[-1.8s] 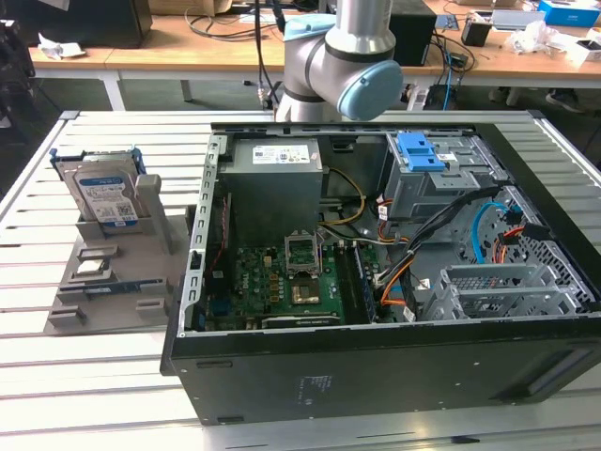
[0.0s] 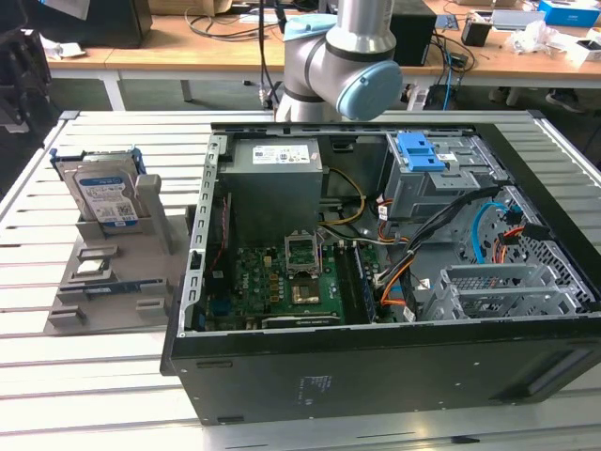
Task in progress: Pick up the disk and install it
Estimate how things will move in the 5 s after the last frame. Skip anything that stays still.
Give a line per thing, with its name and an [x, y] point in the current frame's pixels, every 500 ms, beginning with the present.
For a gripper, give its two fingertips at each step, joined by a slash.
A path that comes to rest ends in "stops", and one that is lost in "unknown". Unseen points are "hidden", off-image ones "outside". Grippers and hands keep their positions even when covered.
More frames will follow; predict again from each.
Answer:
black two-finger gripper: [18, 130]/[39, 108] [31, 136]/[49, 115] [44, 142]/[59, 121] [55, 148]/[69, 127] [60, 149]/[73, 129] [62, 153]/[75, 133] [64, 156]/[76, 137] [66, 159]/[78, 139] [69, 166]/[81, 146] [74, 173]/[85, 153] [80, 179]/[90, 158]

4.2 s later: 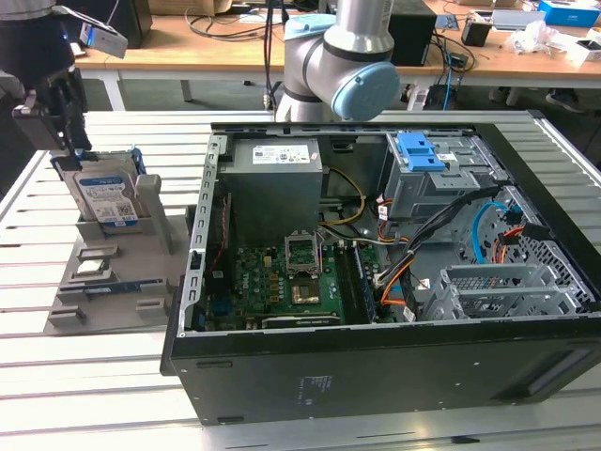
black two-finger gripper: [70, 169]/[83, 149] [76, 175]/[87, 155] [80, 179]/[91, 158] [82, 182]/[92, 161] [83, 185]/[93, 164] [84, 187]/[95, 167] [85, 190]/[95, 169] [86, 192]/[96, 172] [86, 193]/[97, 172] stops

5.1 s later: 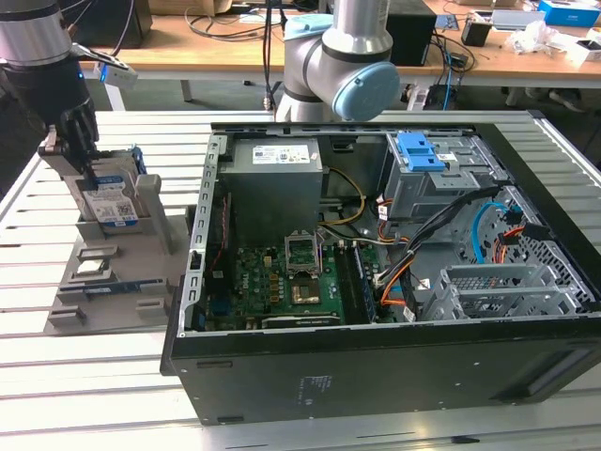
hard disk in blue caddy: [108, 193] [108, 193] [108, 193] [108, 192] [108, 191] [107, 188] [106, 186] [105, 184] stops
black two-finger gripper: [88, 190]/[94, 177] [88, 190]/[94, 177] [88, 190]/[94, 177] [88, 189]/[94, 176] [87, 188]/[93, 175] [86, 185]/[92, 172] [85, 182]/[91, 169] [83, 180]/[90, 167] [82, 178]/[89, 165] stops

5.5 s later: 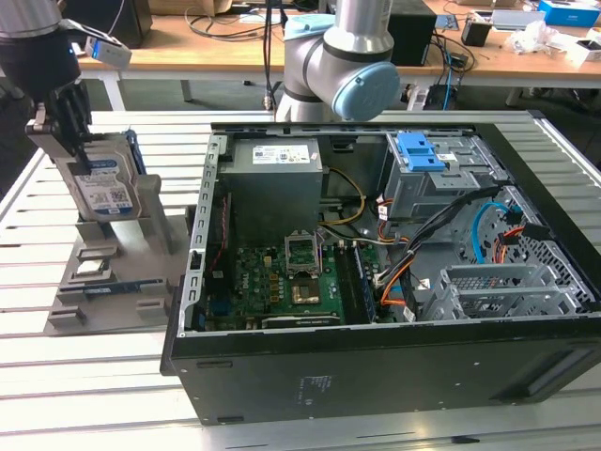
hard disk in blue caddy: [102, 179] [102, 177] [101, 176] [100, 174] [100, 172] [100, 171] [99, 169] [98, 166] [97, 163] [96, 160] [95, 157]
black two-finger gripper: [81, 174]/[87, 161] [80, 172]/[87, 159] [79, 171]/[86, 158] [79, 169]/[85, 156] [78, 168]/[84, 154] [77, 166]/[83, 153] [75, 163]/[82, 150] [74, 161]/[81, 147] [73, 158]/[80, 145] [71, 155]/[78, 141] [69, 151]/[76, 138]

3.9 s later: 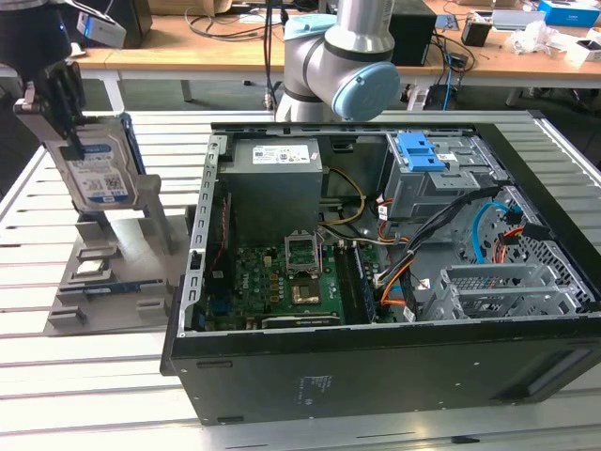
hard disk in blue caddy: [97, 163] [96, 161] [95, 158] [94, 155] [92, 151] [91, 147] [89, 143] [86, 135] [83, 128] [81, 123] [78, 115]
black two-finger gripper: [73, 159]/[80, 146] [71, 155]/[78, 142] [69, 152]/[77, 139] [68, 148]/[75, 135] [66, 144]/[73, 131] [64, 140]/[71, 126] [62, 135]/[69, 122] [57, 127]/[65, 114] [54, 121]/[61, 108] [50, 114]/[58, 101] [47, 106]/[55, 93]

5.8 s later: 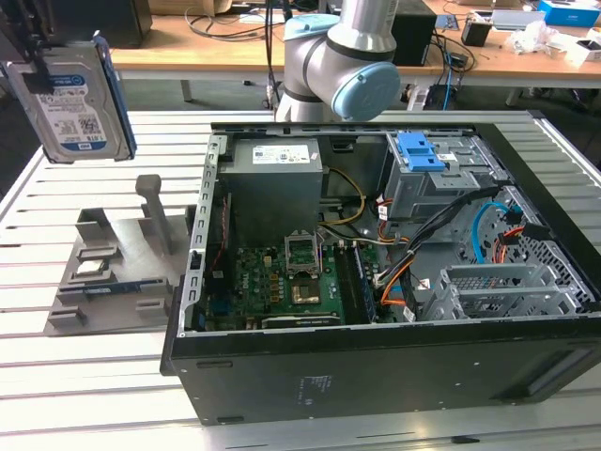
hard disk in blue caddy: [73, 102] [70, 95] [67, 88] [64, 80] [61, 73] [59, 66] [56, 59] [54, 53] [50, 46] [48, 39] [46, 34]
black two-finger gripper: [40, 92]/[49, 79] [36, 84]/[45, 71] [33, 77]/[42, 64] [29, 69]/[38, 56] [25, 60]/[34, 48] [21, 53]/[31, 41] [18, 45]/[28, 34] [14, 38]/[24, 26] [10, 30]/[21, 19] [7, 23]/[18, 12] [4, 17]/[15, 6]

